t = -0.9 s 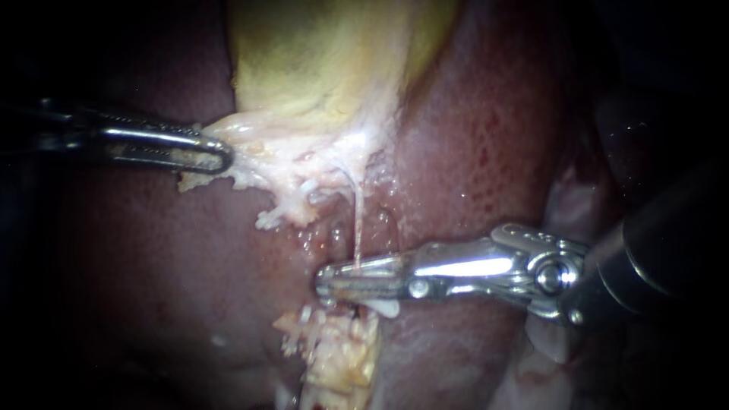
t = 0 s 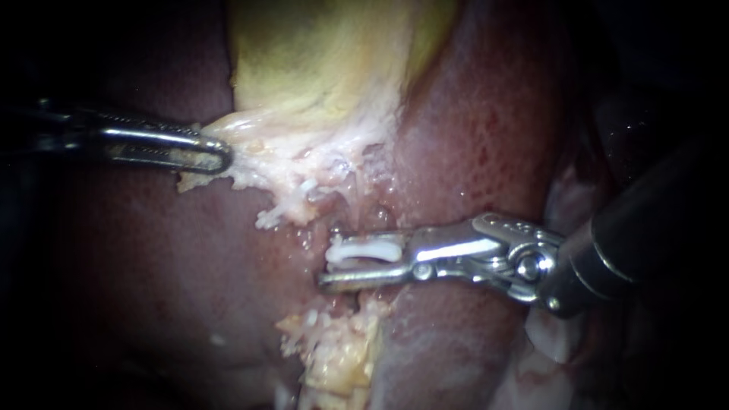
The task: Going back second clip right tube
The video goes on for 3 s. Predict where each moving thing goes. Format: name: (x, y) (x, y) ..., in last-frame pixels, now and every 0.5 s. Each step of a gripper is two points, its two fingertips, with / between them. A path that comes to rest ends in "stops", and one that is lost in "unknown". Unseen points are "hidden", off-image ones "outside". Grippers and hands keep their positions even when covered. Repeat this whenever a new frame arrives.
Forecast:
right gripper: (331, 241)/(320, 281) (350, 236)/(330, 277) (368, 231)/(341, 272) (387, 222)/(366, 270) (407, 212)/(394, 268) (427, 203)/(423, 266) (441, 192)/(439, 262)

